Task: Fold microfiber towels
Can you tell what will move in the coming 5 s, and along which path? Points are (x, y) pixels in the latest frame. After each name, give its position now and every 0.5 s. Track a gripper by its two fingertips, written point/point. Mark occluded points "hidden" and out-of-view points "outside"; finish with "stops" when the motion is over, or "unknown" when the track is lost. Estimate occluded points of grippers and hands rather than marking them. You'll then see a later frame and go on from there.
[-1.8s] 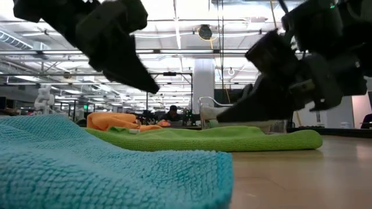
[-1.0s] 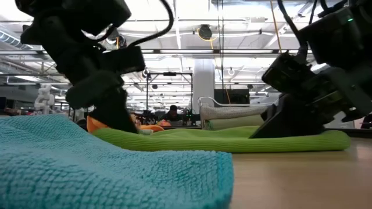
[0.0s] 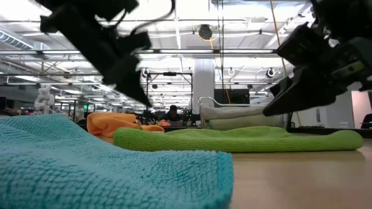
green microfiber towel: (236, 140) (227, 140) (218, 139) (214, 139) (214, 139) (214, 139) (214, 139) (214, 139) (214, 139) (214, 139) (217, 139)
robot's left gripper: (150, 107)/(151, 108) (144, 130)/(144, 130) (149, 136)/(149, 140) (157, 63)/(157, 63) (199, 41)/(202, 35) (259, 84)/(270, 87) (277, 111)/(291, 118) (278, 122)/(290, 132) (284, 124)/(296, 134) (271, 147)/(274, 151) (262, 137)/(262, 137)
robot's right gripper: (270, 112)/(269, 112) (288, 130)/(287, 130) (290, 142)/(289, 142) (270, 92)/(270, 93) (298, 101)/(298, 101) (296, 97)/(296, 97) (302, 101)/(301, 101) (297, 94)/(296, 94) (296, 93)/(295, 93) (298, 93)/(297, 93) (314, 112)/(308, 112)

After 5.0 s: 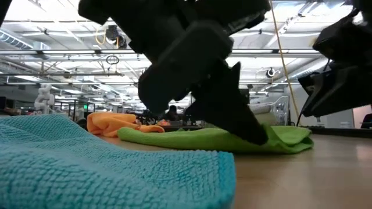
green microfiber towel: (217, 139) (213, 138) (209, 134) (206, 133) (206, 134) (225, 126) (241, 101) (222, 117) (214, 132) stops
robot's left gripper: (262, 137)/(262, 137) (225, 122)/(225, 123) (212, 109)/(212, 109) (204, 113)/(204, 113) (205, 114)/(206, 114) (195, 121)/(195, 122) (186, 40)/(186, 40) (182, 78)/(182, 78) (180, 110)/(180, 110) (177, 115)/(178, 115) (179, 116)/(180, 118)
robot's right gripper: (314, 112)/(308, 112) (330, 129)/(299, 125) (311, 126)/(283, 117) (305, 132)/(283, 123) (302, 137)/(283, 129) (300, 147)/(298, 146) (313, 56)/(312, 57) (256, 91)/(256, 91) (251, 120)/(251, 120) (248, 122)/(248, 122) (246, 118)/(247, 118)

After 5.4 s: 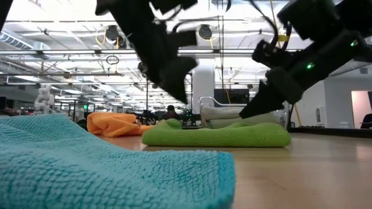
green microfiber towel: (216, 135) (216, 135) (214, 136) (214, 136) (214, 135) (214, 135) (212, 133) (207, 119) (199, 122) (199, 124) (199, 126)
robot's left gripper: (180, 102)/(186, 106) (168, 131)/(170, 134) (172, 111)/(174, 113) (162, 102)/(158, 107) (164, 125)/(160, 139) (162, 137)/(160, 145) (160, 142)/(159, 144) (160, 93)/(160, 93) (159, 112)/(159, 112) (161, 116)/(162, 117) (174, 101)/(177, 102)
robot's right gripper: (244, 115)/(245, 114) (242, 120)/(242, 120) (238, 105)/(238, 105) (284, 107)/(272, 108) (282, 136)/(267, 128) (277, 121)/(265, 110) (267, 140)/(263, 136) (263, 99)/(263, 99) (245, 110)/(245, 110) (238, 113)/(238, 114) (236, 113)/(238, 114)

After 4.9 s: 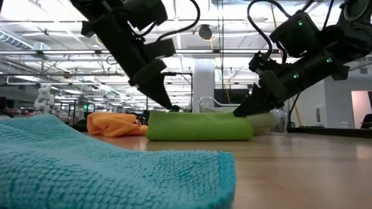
green microfiber towel: (199, 126) (199, 126) (199, 129) (199, 128) (199, 130) (199, 131) (200, 130) (204, 111) (217, 78) (225, 80) (229, 91)
robot's left gripper: (168, 107)/(171, 109) (186, 104)/(188, 108) (180, 127)/(182, 132) (182, 100)/(182, 104) (165, 120)/(163, 132) (162, 130)/(158, 141) (163, 140)/(163, 143) (171, 109)/(171, 110) (194, 67)/(194, 67) (205, 68)/(205, 68) (209, 88)/(209, 88)
robot's right gripper: (237, 114)/(238, 114) (233, 106)/(234, 107) (240, 110)/(238, 109) (247, 121)/(238, 113) (238, 140)/(233, 132) (238, 142)/(236, 139) (236, 140)/(236, 140) (232, 109)/(232, 109) (240, 69)/(240, 69) (245, 72)/(245, 71) (247, 84)/(247, 84)

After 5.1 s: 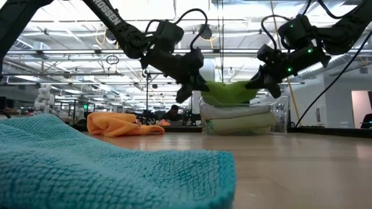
green microfiber towel: (229, 93) (231, 98) (232, 99) (230, 100) (230, 100) (230, 100) (230, 102) (231, 107) stops
robot's left gripper: (210, 88)/(210, 89) (206, 96)/(206, 99) (205, 95)/(206, 101) (203, 96)/(203, 98) (202, 89)/(203, 89) (194, 69)/(198, 68) (174, 62)/(177, 60) (171, 64)/(174, 63) (170, 66)/(173, 65) (170, 63)/(174, 63) (157, 82)/(159, 83)
robot's right gripper: (247, 86)/(247, 85) (250, 94)/(250, 92) (251, 96)/(251, 94) (253, 96)/(253, 94) (253, 89)/(254, 88) (228, 68)/(227, 69) (209, 91)/(209, 91) (212, 115)/(212, 115) (210, 92)/(210, 92) (206, 110)/(206, 110) (212, 82)/(212, 82)

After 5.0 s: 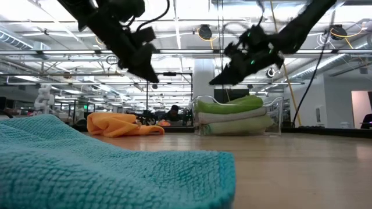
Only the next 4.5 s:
orange microfiber towel: (120, 125) (120, 125) (121, 127) (137, 106) (141, 101) (145, 96) (149, 96) (176, 108) (194, 115) (195, 115)
robot's left gripper: (157, 82)/(159, 83) (127, 112)/(135, 114) (123, 127)/(123, 127) (149, 52)/(149, 52) (148, 43)/(148, 42) (151, 35)/(151, 35) (148, 35)/(147, 34) (137, 19)/outside (177, 75)/(179, 73) (193, 103)/(195, 106)
robot's right gripper: (212, 82)/(212, 82) (239, 53)/(239, 53) (241, 58)/(241, 58) (229, 71)/(228, 72) (195, 65)/(195, 70) (182, 121)/(182, 118) (190, 124)/(190, 124) (223, 81)/(223, 80) (229, 70)/(229, 70) (229, 73)/(229, 73)

